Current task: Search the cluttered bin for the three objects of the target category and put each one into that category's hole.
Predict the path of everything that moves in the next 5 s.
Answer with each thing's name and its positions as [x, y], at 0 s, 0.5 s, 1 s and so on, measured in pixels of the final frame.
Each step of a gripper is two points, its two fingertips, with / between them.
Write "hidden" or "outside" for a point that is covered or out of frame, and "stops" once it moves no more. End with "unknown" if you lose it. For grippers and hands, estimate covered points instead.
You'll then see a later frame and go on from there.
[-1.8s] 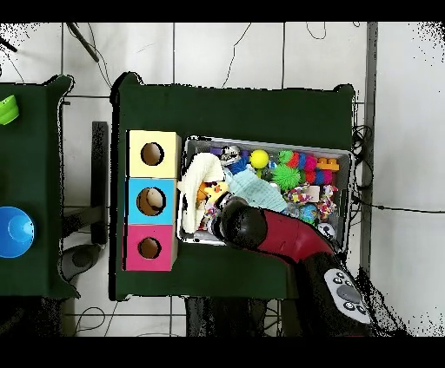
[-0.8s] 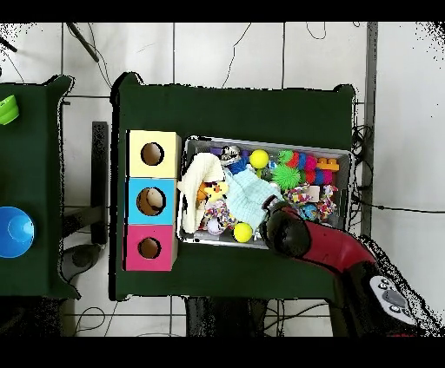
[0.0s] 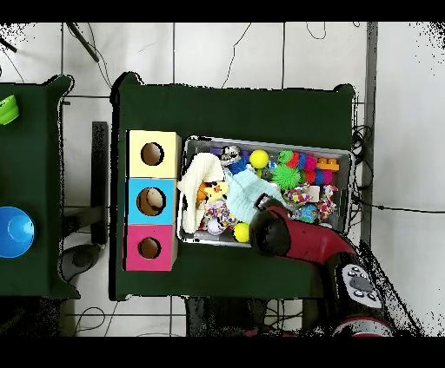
gripper: [276, 199]/[276, 199] [264, 194]/[264, 194] [257, 191]/[257, 191] [247, 188]/[247, 188] [230, 180]/[242, 187] [226, 177]/[237, 185] [224, 182]/[233, 192] [217, 194]/[225, 204] [208, 204]/[209, 206] [204, 209]/[205, 211] [203, 227]/[205, 229]

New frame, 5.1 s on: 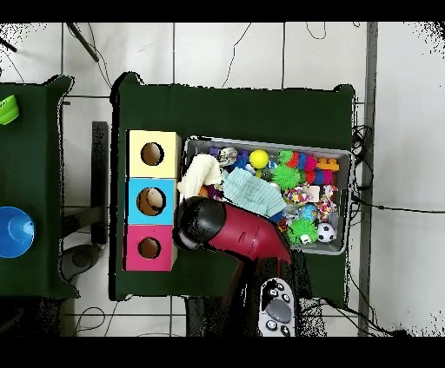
gripper: [205, 229]/[207, 230] [216, 220]/[218, 222] [201, 220]/[203, 222] [187, 215]/[189, 217] [185, 208]/[187, 210] [182, 209]/[184, 211] [180, 209]/[182, 211] [175, 212]/[177, 215] [166, 219]/[168, 222] [162, 229]/[164, 231] [169, 230]/[171, 233]

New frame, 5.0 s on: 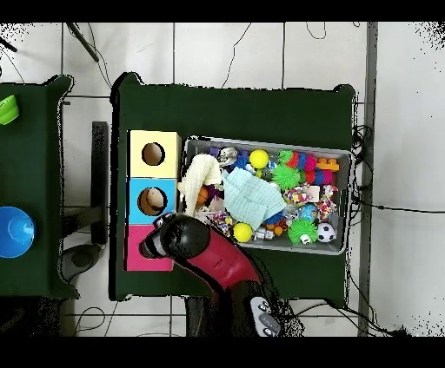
gripper: [169, 230]/[171, 232] [168, 231]/[169, 233] [157, 237]/[158, 239] [142, 250]/[144, 252] [152, 258]/[154, 260] [154, 258]/[156, 260] [154, 257]/[156, 259] [155, 256]/[157, 258] [156, 256]/[158, 257] [158, 253]/[161, 254] [161, 249]/[163, 251]

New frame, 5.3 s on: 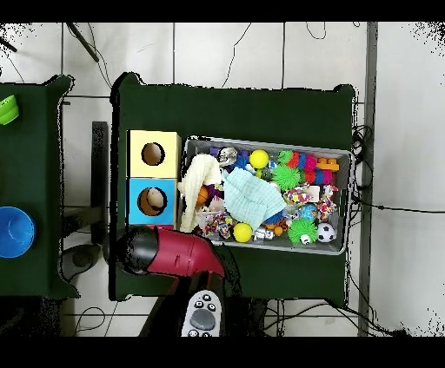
gripper: [161, 247]/[164, 248] [161, 246]/[164, 247] [162, 245]/[164, 247] [161, 240]/[173, 248] [161, 240]/[173, 248] [161, 240]/[173, 248] [162, 240]/[174, 248] [188, 218]/[199, 229] [191, 206]/[203, 217] [188, 204]/[200, 215] [180, 207]/[191, 218]

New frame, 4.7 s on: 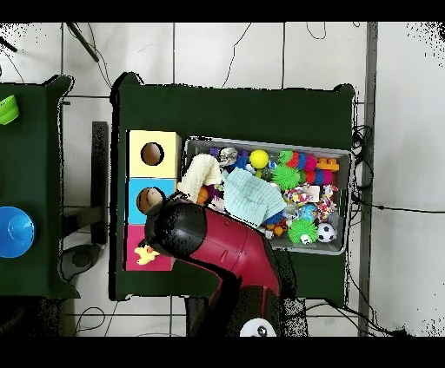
gripper: [185, 204]/[197, 216] [175, 211]/[186, 222] [174, 221]/[174, 221] [168, 225]/[168, 225] [162, 228]/[162, 228] [163, 232]/[163, 232] [164, 236]/[164, 236] [161, 240]/[161, 240] [161, 240]/[161, 240] [161, 241]/[161, 241] [162, 248]/[162, 248]

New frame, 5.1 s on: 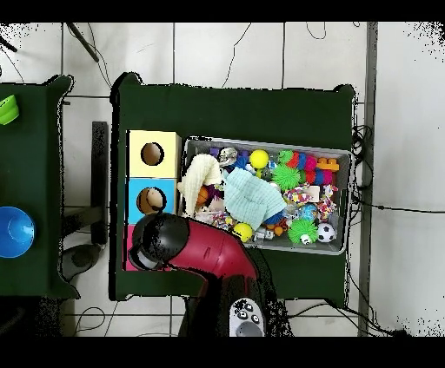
gripper: [162, 248]/[162, 248] [172, 239]/[172, 239] [173, 238]/[173, 238] [170, 238]/[170, 238] [163, 239]/[163, 239] [156, 241]/[156, 241] [158, 245]/[158, 245] [163, 242]/[163, 242] stops

